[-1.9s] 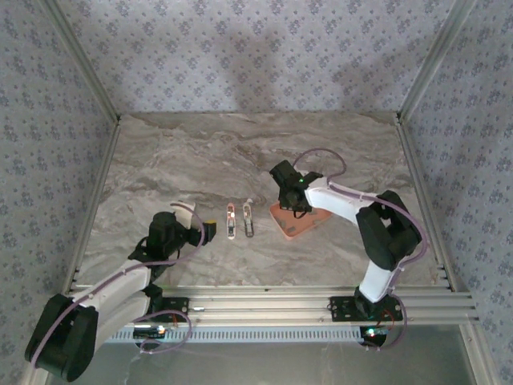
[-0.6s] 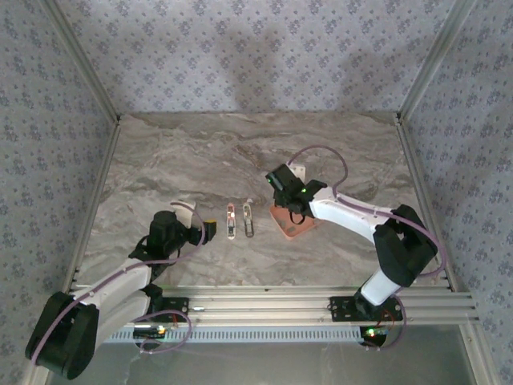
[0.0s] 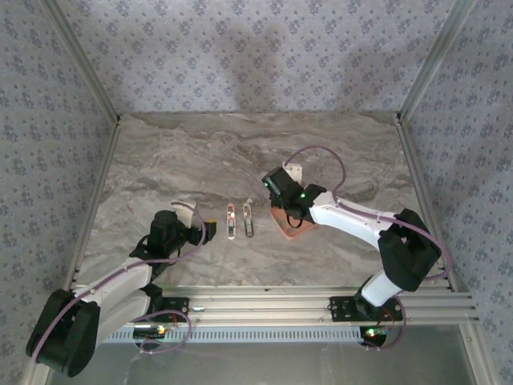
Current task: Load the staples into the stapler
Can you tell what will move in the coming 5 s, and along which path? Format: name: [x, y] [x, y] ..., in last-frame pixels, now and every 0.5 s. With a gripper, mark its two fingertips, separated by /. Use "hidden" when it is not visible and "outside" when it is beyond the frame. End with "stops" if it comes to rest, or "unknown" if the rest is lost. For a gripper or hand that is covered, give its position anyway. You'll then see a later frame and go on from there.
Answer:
robot's right gripper: [281, 193]/[285, 193] [277, 193]/[281, 193] [274, 193]/[278, 194] [265, 197]/[269, 197] [248, 210]/[252, 210] [239, 213]/[243, 213] [235, 217]/[239, 217] [230, 217]/[234, 217] [227, 217]/[231, 217] [227, 219]/[231, 219] [231, 220]/[235, 220]

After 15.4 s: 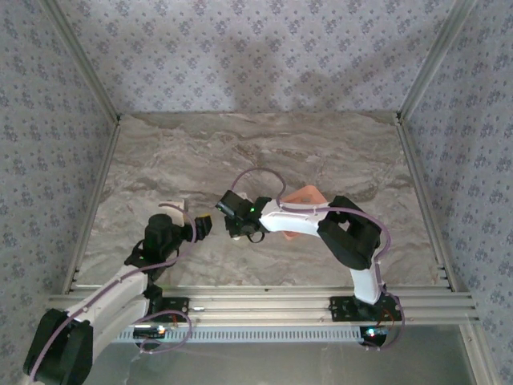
robot's left gripper: [187, 213]/[208, 215] [187, 213]/[208, 215] [187, 213]/[208, 215] [198, 209]/[217, 212] [206, 206]/[224, 208] [209, 202]/[226, 202] [214, 202]/[227, 200] [227, 202]/[235, 200] [234, 205]/[241, 205] [239, 213]/[245, 215] [238, 218]/[245, 220]
robot's right gripper: [235, 227]/[239, 226] [235, 227]/[239, 227] [236, 227]/[241, 226] [242, 222]/[250, 221] [258, 218]/[268, 217] [258, 214]/[268, 213] [261, 214]/[272, 213] stops

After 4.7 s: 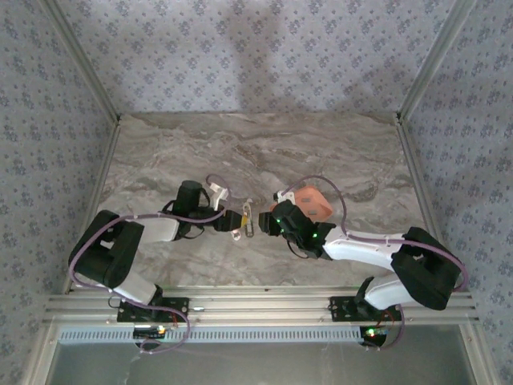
robot's left gripper: [240, 217]/[246, 220] [234, 215]/[243, 216] [227, 225]/[236, 217] [226, 229]/[232, 217] [229, 232]/[234, 224] [230, 233]/[233, 227] stops

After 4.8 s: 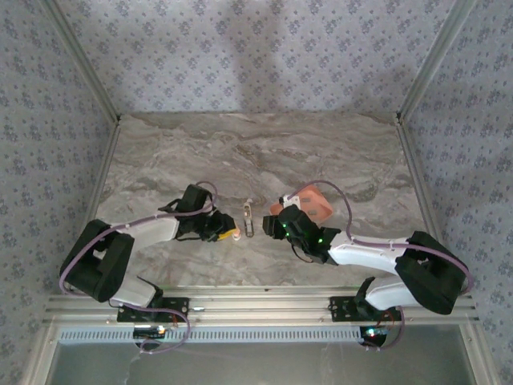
robot's left gripper: [230, 234]/[235, 230] [230, 234]/[235, 230] [230, 233]/[234, 230] [231, 233]/[235, 231] [230, 234]/[234, 232] [230, 234]/[234, 232] [230, 234]/[234, 232] [228, 234]/[234, 231] [216, 230]/[231, 223] [224, 229]/[238, 224] [229, 236]/[241, 233]
robot's right gripper: [267, 218]/[278, 218] [255, 224]/[265, 224] [241, 230]/[247, 232] [240, 230]/[245, 232] [242, 229]/[248, 231] [239, 232]/[244, 234] [238, 233]/[241, 234] [239, 232]/[244, 234] [245, 223]/[252, 225] [252, 226]/[260, 228] [259, 229]/[266, 230]

